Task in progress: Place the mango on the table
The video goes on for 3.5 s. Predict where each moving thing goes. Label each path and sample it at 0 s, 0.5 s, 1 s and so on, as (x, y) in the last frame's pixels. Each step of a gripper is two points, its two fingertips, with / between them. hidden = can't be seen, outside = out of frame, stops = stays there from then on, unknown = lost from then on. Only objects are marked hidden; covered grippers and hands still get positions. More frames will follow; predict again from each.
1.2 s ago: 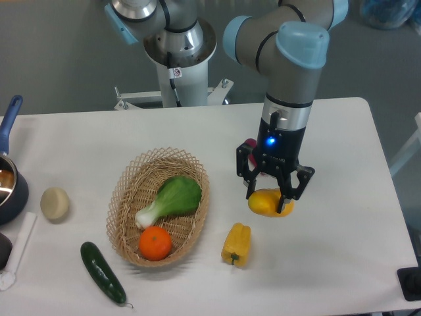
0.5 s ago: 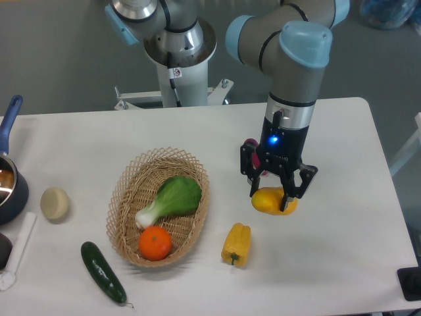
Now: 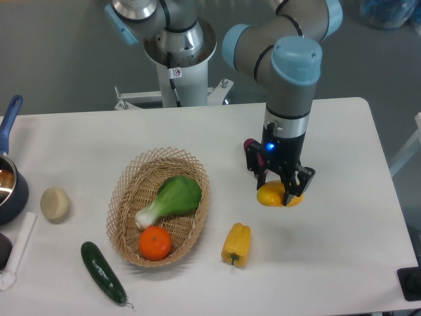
yellow mango: (280, 195) (288, 186) (296, 177) (306, 164) (310, 160) (308, 162) (306, 167) (306, 167)
gripper: (282, 201)/(265, 191) (290, 194)/(277, 183) (300, 183)/(287, 172) (307, 170)/(295, 159) (310, 166)/(297, 154) (319, 167)/(296, 145) (338, 174)/(309, 153) (382, 161)/(343, 145)

